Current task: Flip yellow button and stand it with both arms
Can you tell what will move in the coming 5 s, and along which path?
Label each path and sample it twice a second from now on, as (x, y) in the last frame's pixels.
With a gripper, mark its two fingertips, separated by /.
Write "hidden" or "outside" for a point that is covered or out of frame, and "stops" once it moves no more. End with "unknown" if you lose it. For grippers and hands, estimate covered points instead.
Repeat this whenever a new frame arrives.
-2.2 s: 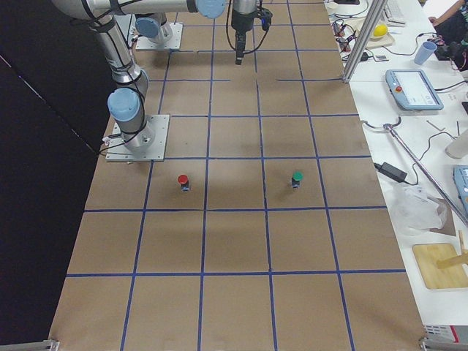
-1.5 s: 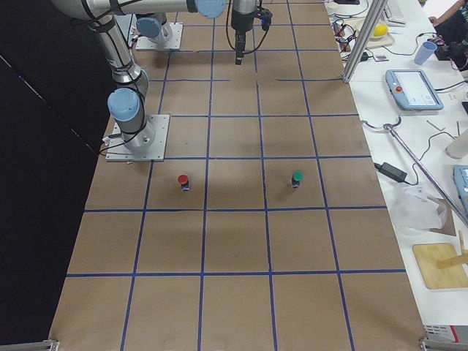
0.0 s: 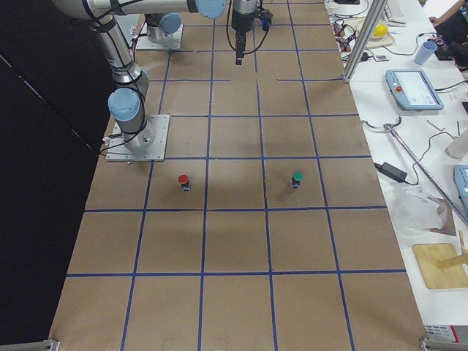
robot's left gripper: outside outside outside/(242, 1) outside/(241, 4) outside/(240, 6) (245, 3)/(241, 6) (244, 1)/(241, 4) (244, 5)/(242, 7) (254, 16)/(254, 15) (260, 14)/(260, 9) (253, 7)/outside
robot's right gripper: (238, 51)/(238, 64) (238, 50)/(238, 64) (238, 50)/(238, 64) (239, 50)/(238, 64) (238, 50)/(238, 63) (239, 49)/(239, 63) (241, 48)/(241, 62) (245, 47)/(245, 61) (247, 48)/(246, 62) (254, 34)/(244, 51) (256, 20)/(236, 31)

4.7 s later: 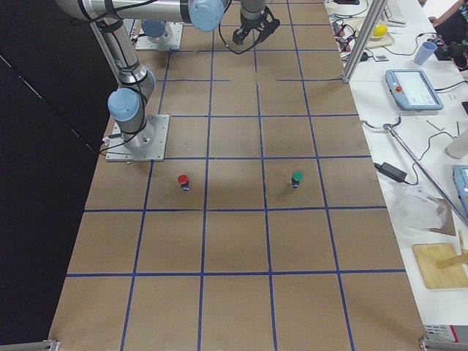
robot's left gripper: (258, 10)/(259, 3) (249, 5)/outside (248, 3)/outside (247, 2)/outside (247, 0)/outside outside outside outside outside outside (243, 1)/outside
robot's right gripper: (257, 27)/(241, 42) (257, 13)/(235, 21) (250, 6)/(227, 8) (256, 8)/(232, 8) (252, 7)/(229, 8) (252, 2)/(229, 2) (251, 0)/outside (248, 0)/outside outside outside (253, 8)/(243, 8)

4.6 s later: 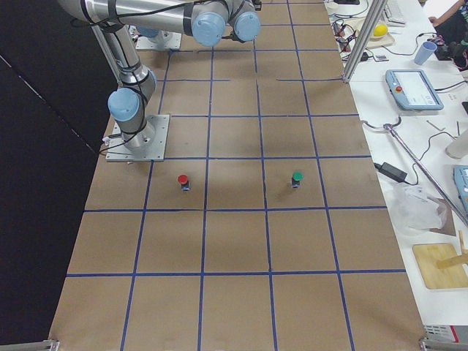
yellow push button: hidden hidden hidden hidden hidden (257, 124) (257, 152) (252, 166) (247, 176) stops
robot's left gripper: outside (244, 1)/outside (251, 3)/outside (246, 4)/(250, 5) outside outside outside outside stops
robot's right gripper: outside (254, 11)/(244, 11) (254, 34)/(246, 38) (247, 60)/(242, 68) (248, 88)/(250, 96) (260, 122)/(266, 128) (254, 153)/(263, 156) (246, 167)/(255, 168) (243, 173)/(252, 173) (240, 173)/(249, 172) (239, 174)/(248, 174)

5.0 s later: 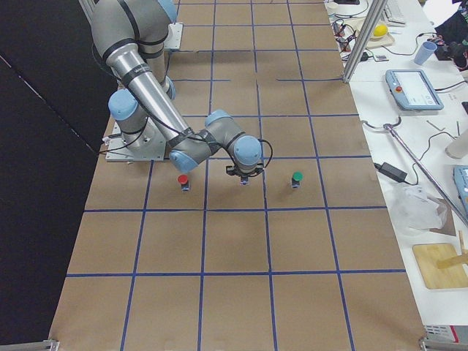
robot's right gripper: (239, 174)/(248, 174) (238, 175)/(247, 174) (237, 175)/(248, 174) (233, 173)/(251, 172) (234, 163)/(256, 163) (241, 137)/(262, 145) (256, 97)/(268, 113) (252, 67)/(252, 83) (231, 48)/(228, 61) (225, 48)/(219, 63) (232, 52)/(228, 66)

